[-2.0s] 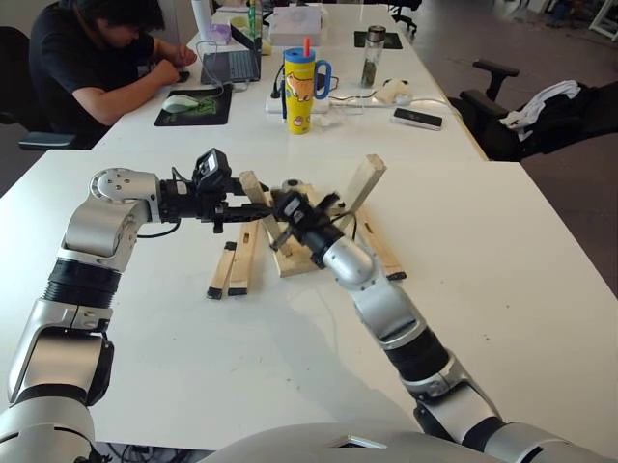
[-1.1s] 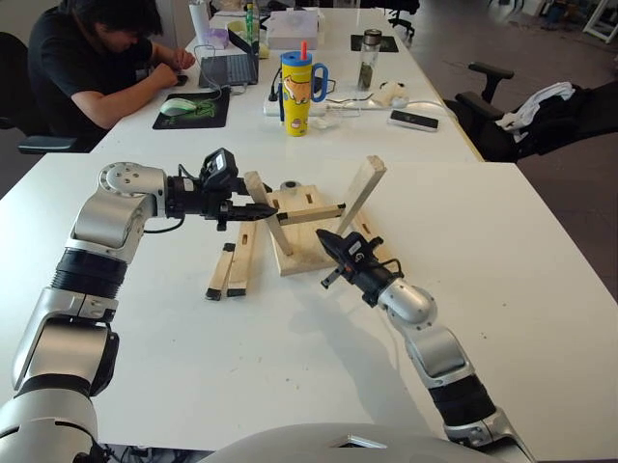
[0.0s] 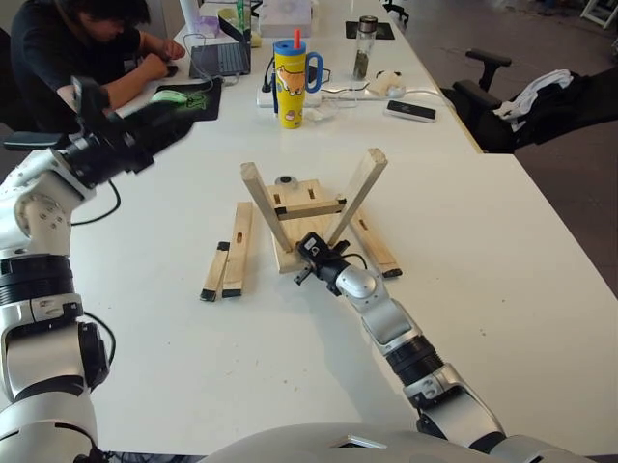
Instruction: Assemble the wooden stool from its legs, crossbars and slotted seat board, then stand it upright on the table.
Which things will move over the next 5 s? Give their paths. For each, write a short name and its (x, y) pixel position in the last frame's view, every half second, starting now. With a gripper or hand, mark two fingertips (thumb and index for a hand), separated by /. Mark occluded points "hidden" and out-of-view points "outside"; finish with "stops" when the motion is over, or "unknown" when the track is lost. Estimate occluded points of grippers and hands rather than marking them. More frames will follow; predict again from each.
slotted wooden seat board: (303, 225) (300, 225) (298, 225) (299, 224) (295, 224) (298, 224) (302, 224) (299, 226) (289, 231) (279, 237) (272, 243)
wooden stool leg: (266, 206) (260, 204) (256, 203) (258, 207) (254, 205) (256, 206) (263, 206) (257, 206) (235, 207) (212, 207) (199, 207)
wooden stool leg: (356, 196) (351, 197) (348, 198) (351, 201) (347, 197) (348, 196) (352, 194) (346, 200) (323, 213) (299, 227) (274, 242)
short wooden crossbar with black ends: (311, 209) (306, 209) (302, 209) (303, 213) (299, 210) (301, 210) (307, 209) (301, 212) (279, 218) (257, 224) (238, 230)
short wooden crossbar with black ends: (215, 271) (214, 271) (213, 271) (213, 271) (210, 272) (210, 272) (210, 272) (209, 272) (204, 271) (199, 269) (189, 266)
wooden stool leg: (238, 249) (236, 249) (236, 249) (236, 249) (234, 249) (233, 249) (233, 249) (231, 249) (226, 248) (221, 248) (214, 247)
left gripper: (193, 118)/(186, 104) (244, 94)/(237, 86) (282, 82)/(276, 78) (274, 113)/(269, 109) (164, 108)/(157, 107) (191, 182)/(186, 182) (200, 161)/(195, 162) (245, 195)/(239, 194) (257, 246)/(252, 244) (269, 298)/(264, 293) (273, 315)/(268, 310)
right gripper: (295, 246)/(300, 242) (292, 248)/(297, 244) (289, 249)/(294, 245) (291, 249)/(295, 245) (285, 245)/(290, 241) (343, 195)/(349, 192) (411, 155)/(417, 153) (353, 193)/(359, 188) (326, 208)/(332, 202) (300, 223)/(305, 215) (294, 232)/(297, 225)
hand on the right: (173, 53)/(180, 57) (171, 51)/(177, 55) (169, 50)/(175, 54) (171, 49)/(177, 53) (165, 49)/(171, 53) (165, 49)/(170, 53) stops

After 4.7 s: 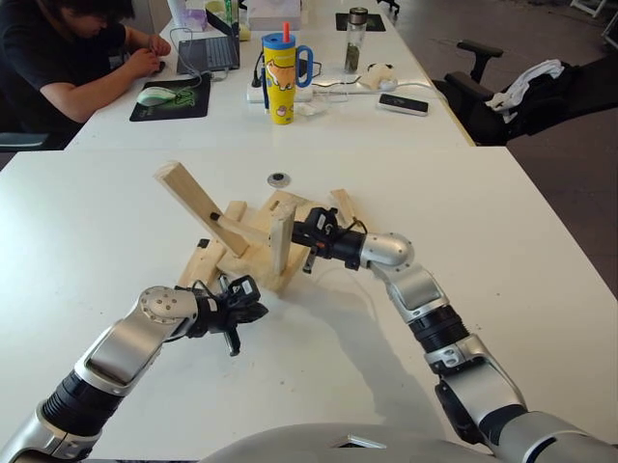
slotted wooden seat board: (273, 240) (271, 245) (276, 246) (292, 250) (302, 256) (304, 249) stops
wooden stool leg: (201, 207) (198, 207) (204, 198) (253, 177) (320, 165) (337, 162) stops
wooden stool leg: (282, 238) (269, 244) (255, 243) (242, 216) (247, 179) (263, 166) stops
short wooden crossbar with black ends: (243, 229) (235, 232) (231, 224) (250, 199) (284, 179) (300, 172) stops
short wooden crossbar with black ends: (192, 267) (187, 265) (182, 262) (176, 259) (174, 259) (176, 259) (176, 259) (176, 259) (175, 256) (184, 252) (232, 243)
wooden stool leg: (216, 247) (213, 246) (208, 246) (203, 245) stops
left gripper: (268, 311)/(264, 306) (276, 318)/(271, 313) (275, 308)/(271, 303) (262, 268)/(258, 263) (261, 235)/(257, 230) (262, 225)/(256, 220) (210, 237)/(198, 231) (173, 253)/(156, 245) (177, 256)/(163, 249) (189, 258)/(178, 250) (239, 249)/(225, 240)
right gripper: (285, 232)/(289, 225) (299, 232)/(303, 225) (313, 236)/(316, 229) (309, 260)/(312, 253) (289, 278)/(292, 273) (284, 263)/(287, 257) (298, 244)/(304, 238) (310, 229)/(318, 222) (306, 232)/(313, 225) (302, 233)/(309, 225) (296, 221)/(302, 213)
hand on the left: (155, 56)/(160, 62) (157, 57)/(162, 62) (159, 57)/(164, 63) (160, 58)/(165, 64) (158, 58)/(163, 64) (161, 56)/(166, 61) (162, 54)/(168, 59) stops

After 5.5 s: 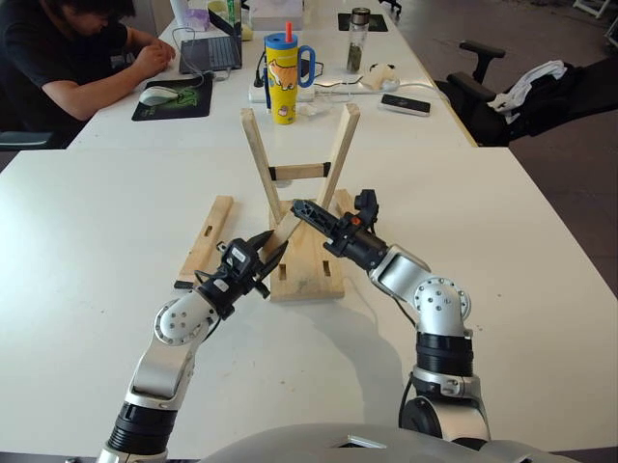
short wooden crossbar with black ends: (280, 234) (283, 236) (322, 216) (374, 193) (371, 199) (365, 201) stops
left gripper: (288, 241)/(273, 231) (291, 242)/(277, 231) (288, 238)/(270, 227) (283, 233)/(260, 221) (284, 235)/(260, 223) (285, 235)/(261, 223) (285, 237)/(261, 225) stops
right gripper: (291, 208)/(295, 201) (293, 209)/(298, 201) (333, 189)/(340, 182) (387, 166)/(395, 160) (377, 173)/(387, 167) (366, 177)/(376, 172) (376, 130)/(385, 128) (391, 70)/(400, 71) (376, 91)/(383, 91) (365, 104)/(372, 104) (379, 91)/(385, 91)

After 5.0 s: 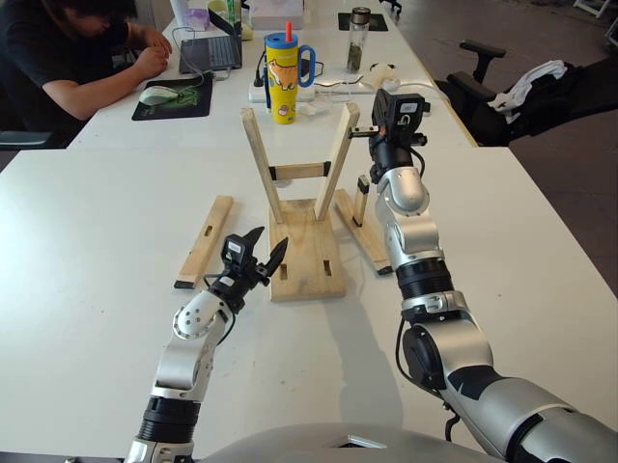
short wooden crossbar with black ends: (361, 201) (361, 201) (361, 201) (362, 201) (363, 199) (358, 199) (365, 197) (372, 196) (389, 150) (421, 37) (366, 157)
wooden stool leg: (363, 231) (362, 231) (364, 230) (363, 231) (364, 230) (360, 230) (366, 227) (371, 224) (365, 181) (340, 77) (321, 205)
left gripper: (289, 237)/(265, 227) (288, 235)/(264, 225) (288, 235)/(264, 225) (286, 232)/(263, 222) (287, 234)/(264, 225) (288, 241)/(262, 228) (289, 240)/(258, 225) (291, 238)/(255, 222) (292, 232)/(255, 217) (294, 220)/(260, 209) (294, 195)/(278, 195)
right gripper: (379, 91)/(385, 91) (367, 134)/(374, 133) (427, 5)/(435, 3) (360, 136)/(367, 134) (393, 51)/(400, 51) (355, 232)/(365, 225) (361, 235)/(375, 227) (367, 238)/(385, 228) (366, 209)/(386, 200) (354, 134)/(372, 126) (344, 236)/(354, 222)

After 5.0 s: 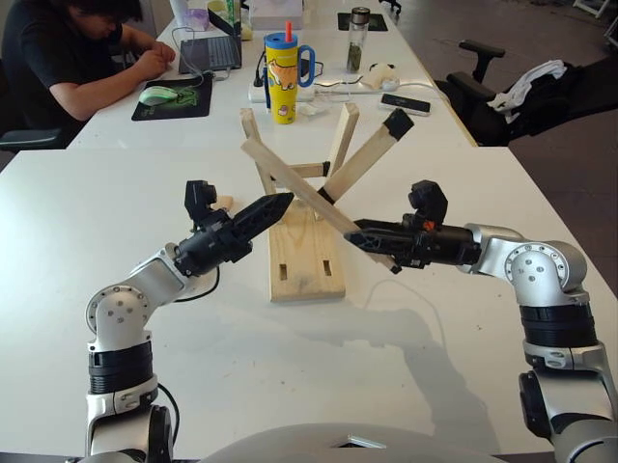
slotted wooden seat board: (304, 249) (304, 249) (304, 249) (304, 249) (305, 246) (308, 233) stops
wooden stool leg: (338, 162) (338, 162) (338, 162) (338, 162) (336, 159) (326, 145) (325, 145) (324, 144) (329, 146) (333, 151) (332, 150)
wooden stool leg: (263, 166) (263, 166) (263, 166) (263, 166) (262, 164) (257, 155) (255, 155) (255, 155) (261, 155) (266, 157) (266, 156)
short wooden crossbar with black ends: (300, 172) (300, 172) (300, 172) (300, 172) (299, 169) (293, 157) (291, 157) (290, 157) (296, 157) stops
short wooden crossbar with black ends: (366, 157) (360, 179) (354, 182) (331, 177) (265, 150) (286, 161) (304, 191) (311, 204) (313, 212) stops
wooden stool leg: (321, 205) (321, 230) (315, 230) (293, 222) (222, 188) (239, 188) (256, 206) (263, 214) (267, 219) stops
left gripper: (294, 195)/(278, 195) (293, 195)/(278, 195) (290, 198)/(276, 197) (272, 193)/(258, 191) (209, 163)/(196, 160) (242, 174)/(230, 161) (265, 200)/(253, 181) (273, 211)/(262, 190) (276, 221)/(268, 198) (277, 221)/(270, 198) (231, 126)/(222, 112)
right gripper: (344, 236)/(354, 222) (348, 258)/(354, 241) (350, 259)/(351, 244) (347, 271)/(345, 253) (329, 308)/(330, 269) (334, 263)/(342, 234) (321, 234)/(340, 224) (308, 241)/(328, 238) (305, 244)/(325, 238) (301, 248)/(321, 238) (299, 248)/(319, 237)
hand on the left: (163, 58)/(168, 65) (163, 59)/(168, 66) (163, 59)/(168, 66) (164, 59)/(168, 66) (165, 59)/(170, 66) (164, 59)/(168, 66) (161, 59)/(166, 66) (161, 59)/(166, 66) (164, 63)/(169, 70) (168, 70)/(173, 76) (170, 70)/(174, 77)

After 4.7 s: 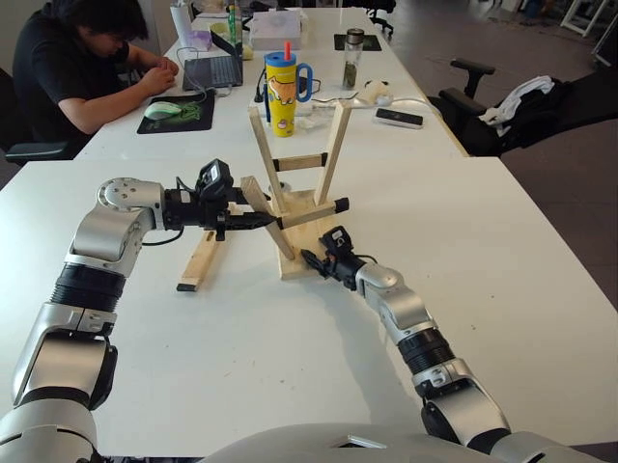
slotted wooden seat board: (308, 233) (307, 230) (306, 226) (305, 225) (306, 224) (306, 224) (300, 225) stops
wooden stool leg: (333, 153) (332, 149) (332, 145) stops
wooden stool leg: (267, 159) (265, 154) (266, 150) (267, 147) stops
short wooden crossbar with black ends: (300, 162) (299, 157) (300, 154) stops
short wooden crossbar with black ends: (313, 214) (314, 213) (312, 210) (312, 209) (313, 208) (314, 207) (303, 211) (297, 212) stops
wooden stool leg: (267, 218) (267, 217) (266, 214) (265, 211) (266, 209) (267, 207) (255, 207) (249, 206) stops
wooden stool leg: (207, 247) (206, 245) (205, 243) (204, 243) (204, 242) (204, 242) (205, 242) (205, 241) (197, 201) (200, 57) (372, 111)
left gripper: (276, 219)/(269, 197) (202, 64)/(190, 56) (259, 80)/(248, 77) (292, 154)/(280, 151) (251, 191)/(233, 190) (210, 228)/(186, 229) (209, 242)/(185, 239) (212, 252)/(190, 247) (206, 219)/(181, 217) (212, 106)/(175, 107) (344, 181)/(312, 164)
right gripper: (300, 250)/(320, 239) (299, 246)/(318, 235) (298, 244)/(317, 232) (310, 244)/(330, 232) (331, 245)/(351, 234) (352, 246)/(373, 235) (336, 258)/(355, 246) (331, 262)/(348, 249) (339, 259)/(358, 248) (365, 247)/(384, 240) (375, 259)/(385, 245)
hand on the left: (170, 73)/(175, 79) (169, 68)/(174, 75) (167, 65)/(172, 72) (166, 63)/(171, 70) (165, 60)/(170, 67) stops
hand on the right: (167, 69)/(174, 74) (167, 63)/(174, 68) (165, 60)/(171, 64) (163, 57)/(170, 62) (163, 54)/(169, 59) (162, 51)/(169, 56) (162, 51)/(169, 56) (163, 52)/(170, 57) stops

